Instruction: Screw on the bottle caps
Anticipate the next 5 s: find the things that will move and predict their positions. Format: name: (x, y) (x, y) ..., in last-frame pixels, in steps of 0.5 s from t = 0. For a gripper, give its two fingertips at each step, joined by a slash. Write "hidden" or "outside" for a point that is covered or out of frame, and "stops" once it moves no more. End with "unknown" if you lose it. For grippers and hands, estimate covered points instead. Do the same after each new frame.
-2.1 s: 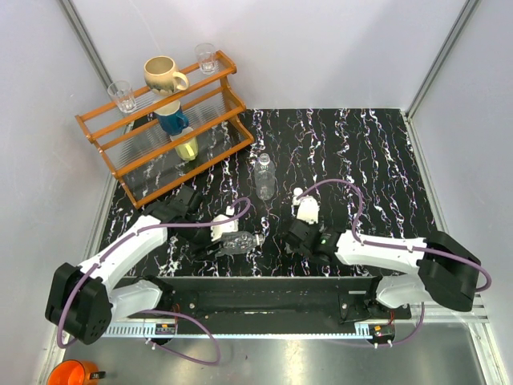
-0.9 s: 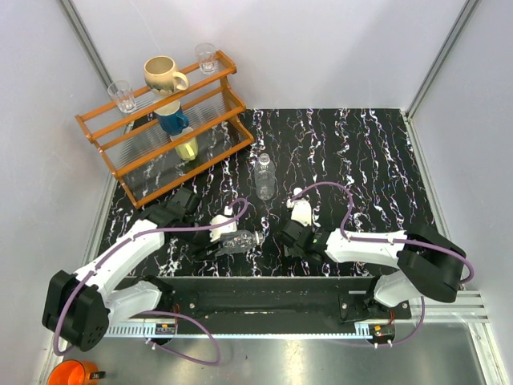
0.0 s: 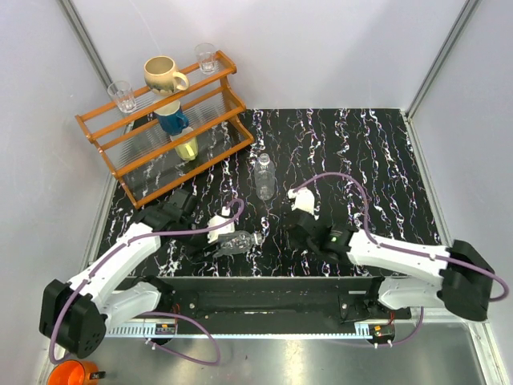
clear plastic bottle: (237, 243) (228, 230) (230, 233) (232, 235) (234, 233) (234, 232) (234, 234) (232, 237) (229, 240) (226, 238) (225, 234)
white bottle cap: hidden (282, 229) (272, 235) (266, 237) (269, 232) (270, 231) (266, 232) (263, 234) (259, 236) (255, 231) (252, 226)
left gripper: (215, 256)/(212, 239) (208, 244)/(204, 227) (208, 246)/(205, 228) (208, 247)/(206, 228) (210, 245)/(208, 226) (210, 245)/(208, 226) (210, 247)/(208, 228) (209, 251)/(206, 231) (207, 256)/(204, 235) (206, 255)/(201, 235) (208, 249)/(203, 230)
right gripper: (290, 244)/(290, 236) (283, 233)/(285, 225) (273, 240)/(275, 231) (266, 243)/(269, 233) (269, 238)/(272, 228) (271, 238)/(274, 227) (268, 238)/(270, 228) (264, 240)/(266, 230) (261, 242)/(262, 232) (256, 237)/(258, 228) (253, 231)/(255, 223)

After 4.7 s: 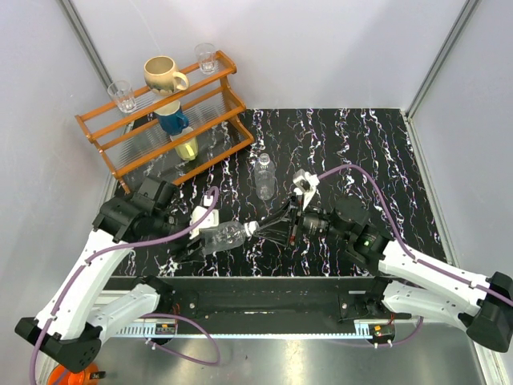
clear plastic bottle: (225, 237) (224, 232) (224, 227) (226, 220) (230, 214) (233, 221) (237, 240) (238, 249) stops
white bottle cap: (252, 228) (251, 224) (250, 220) (253, 214) (256, 209) (259, 215) (264, 233) (266, 242) stops
left gripper: (205, 253)/(200, 233) (210, 246)/(206, 227) (215, 239)/(211, 221) (219, 231)/(215, 213) (222, 226)/(217, 209) (222, 235)/(218, 216) (220, 257)/(216, 236) (219, 269)/(215, 246) (219, 268)/(215, 245) stops
right gripper: (254, 233)/(256, 225) (252, 230)/(254, 222) (250, 226)/(252, 219) (255, 227)/(257, 220) (261, 235)/(263, 229) (266, 241)/(268, 230) (272, 242)/(273, 222) (270, 244)/(271, 220) (267, 246)/(269, 223) (265, 247)/(267, 226) (263, 245)/(266, 230)

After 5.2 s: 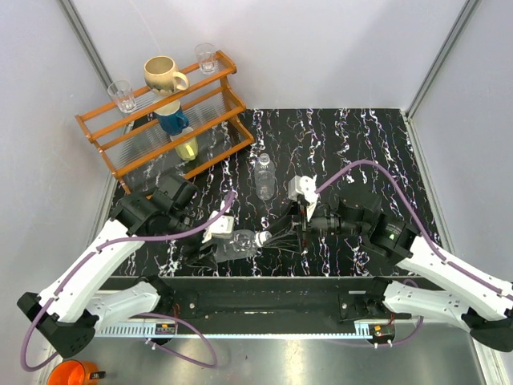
clear plastic bottle: (237, 245) (231, 237) (226, 226) (224, 218) (230, 196) (229, 203) (225, 221) (222, 232) (222, 235) (222, 235) (221, 231)
white bottle cap: (265, 238) (258, 230) (251, 218) (247, 219) (241, 249) (257, 284) (262, 283) (264, 283) (261, 284) (257, 283) (255, 283)
left gripper: (217, 265)/(214, 241) (214, 253)/(211, 233) (216, 239)/(212, 221) (218, 230)/(212, 213) (225, 209)/(218, 192) (223, 216)/(216, 199) (220, 232)/(213, 216) (218, 243)/(211, 227) stops
right gripper: (263, 245)/(265, 231) (257, 235)/(261, 225) (251, 222)/(253, 214) (245, 221)/(247, 215) (238, 245)/(239, 240) (260, 241)/(261, 237) (270, 283)/(266, 272) (271, 294)/(267, 280) (268, 293)/(265, 279) (267, 292)/(264, 278) (264, 290)/(260, 278)

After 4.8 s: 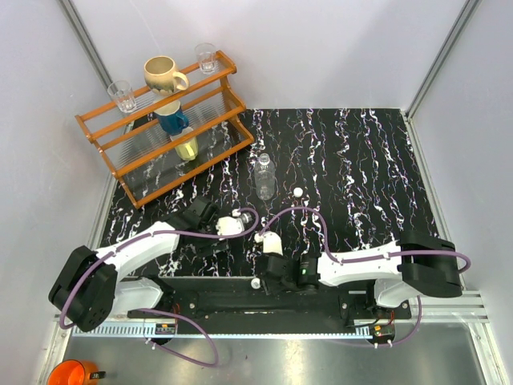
clear plastic bottle: (222, 233) (218, 228) stops
white bottle cap: (256, 283) (255, 284) (250, 283) (255, 275) hidden (276, 243) (278, 241) (278, 241) (278, 241) (278, 240) (279, 230)
left gripper: (220, 244)/(212, 229) (216, 239)/(208, 224) (213, 236)/(205, 221) (213, 238)/(205, 222) (219, 241)/(209, 220) (237, 245)/(227, 229) (263, 239)/(256, 227) (275, 238)/(269, 228) (278, 240)/(272, 234) (281, 240)/(273, 237) (283, 229)/(275, 229)
right gripper: (266, 290)/(262, 278) (259, 290)/(257, 278) (253, 288)/(252, 278) (258, 280)/(256, 271) (269, 263)/(266, 254) (285, 251)/(284, 239) (315, 253)/(309, 239) (329, 256)/(320, 237) (330, 257)/(322, 237) (330, 257)/(322, 237) (326, 255)/(315, 234)

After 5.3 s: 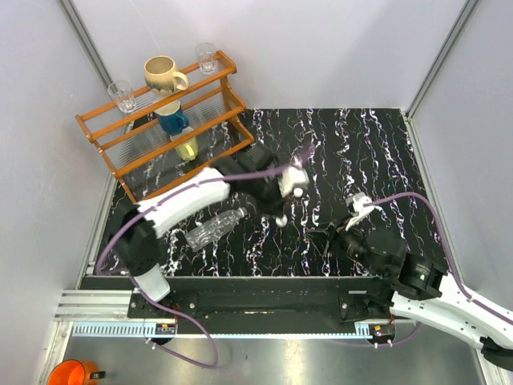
white bottle cap: (281, 221) (270, 183) (268, 182) (267, 182) (268, 183) (270, 184) (272, 185) (279, 190) (289, 197) (292, 199) (300, 199)
left gripper: (284, 218)/(277, 221) (271, 178)/(266, 184) (270, 177)/(265, 183) (270, 177)/(263, 182) (270, 177)/(264, 183) (272, 179)/(266, 184) (274, 180)/(268, 185) (278, 148)/(267, 162) (281, 105)/(264, 130) (273, 90)/(250, 111) (237, 174)/(217, 186)
right gripper: (322, 253)/(309, 232) (294, 218)/(308, 202) (280, 207)/(297, 189) (267, 196)/(286, 175) (262, 191)/(281, 171) (264, 192)/(280, 175) (266, 192)/(280, 179) (273, 198)/(286, 185) (281, 204)/(294, 192) (284, 206)/(296, 194) (292, 205)/(305, 194)

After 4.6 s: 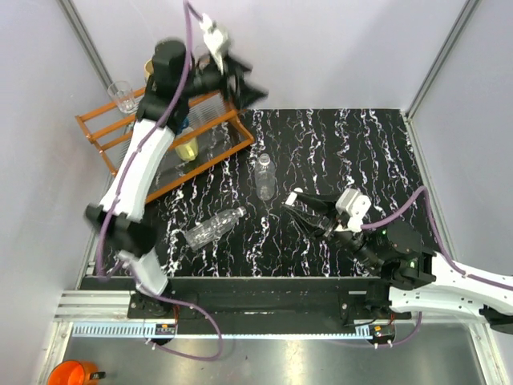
clear plastic bottle: (214, 228) (214, 228) (214, 228) (215, 228) (215, 229) (221, 219) (222, 224) (222, 232) (226, 228) stops
white bottle cap: (291, 198) (304, 199) (300, 204) (296, 207) (292, 211) (280, 235) (271, 239) (262, 235) (257, 230) (259, 221) (258, 218)
left gripper: (268, 94)/(243, 108) (224, 206)/(206, 218) (221, 223)/(204, 229) (220, 228)/(204, 228) (219, 233)/(204, 227) (217, 229)/(209, 215) (213, 236)/(210, 217) (213, 242)/(210, 224) (217, 239)/(214, 221) stops
right gripper: (283, 205)/(296, 193) (296, 205)/(308, 194) (292, 211)/(305, 200) (289, 214)/(301, 204) (285, 218)/(297, 208) (276, 244)/(285, 231) (267, 248)/(275, 236) (260, 243)/(266, 232) (256, 238)/(260, 226) (257, 230)/(263, 216) (257, 227)/(262, 213)

